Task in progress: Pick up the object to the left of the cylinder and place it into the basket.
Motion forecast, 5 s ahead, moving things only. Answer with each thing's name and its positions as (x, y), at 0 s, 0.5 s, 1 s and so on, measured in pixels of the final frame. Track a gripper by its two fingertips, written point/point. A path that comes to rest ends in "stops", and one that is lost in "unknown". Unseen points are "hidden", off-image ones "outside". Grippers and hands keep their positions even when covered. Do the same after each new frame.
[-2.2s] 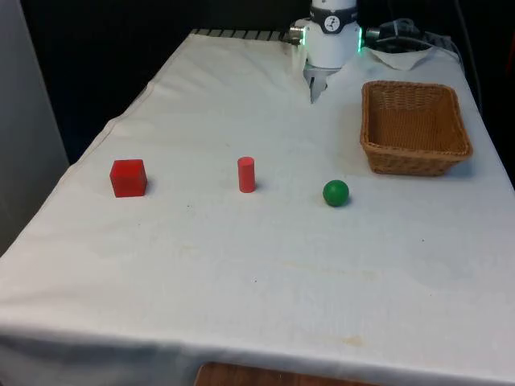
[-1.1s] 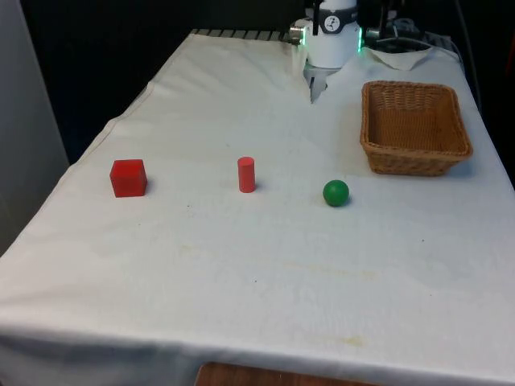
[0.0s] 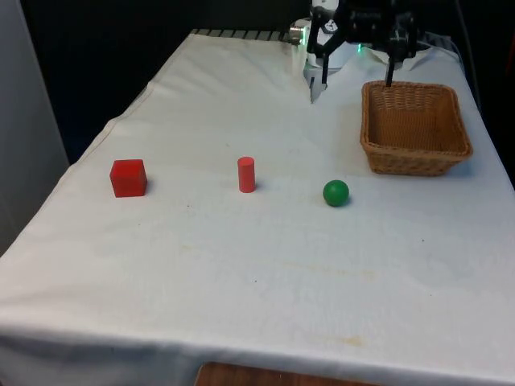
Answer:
green ball: (336, 193) (336, 193) (336, 193) (336, 193) (336, 193) (336, 193) (336, 193) (336, 193) (339, 183) (342, 170) (349, 153)
black two-finger gripper: (323, 81)/(388, 84) (320, 108)/(383, 113) (320, 131)/(381, 135) (320, 153)/(380, 156) (318, 173)/(377, 175) (315, 184)/(371, 187) (311, 194)/(367, 197) (319, 201)/(354, 203) (323, 193)/(354, 194) (326, 180)/(358, 181) (332, 163)/(365, 164)

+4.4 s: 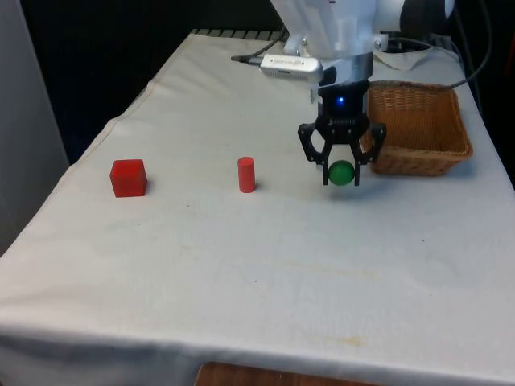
green ball: (341, 173) (348, 156) (354, 139) (360, 122) (377, 108) (391, 96) (403, 94) (411, 99) (410, 110) (406, 120) (404, 129)
black two-finger gripper: (325, 183)/(356, 184) (331, 167)/(364, 167) (337, 150)/(371, 150) (344, 133)/(378, 133) (360, 120)/(394, 118) (375, 108)/(407, 106) (388, 106)/(419, 104) (397, 111)/(426, 109) (397, 121)/(424, 119) (389, 130)/(421, 128) (381, 138)/(422, 134)

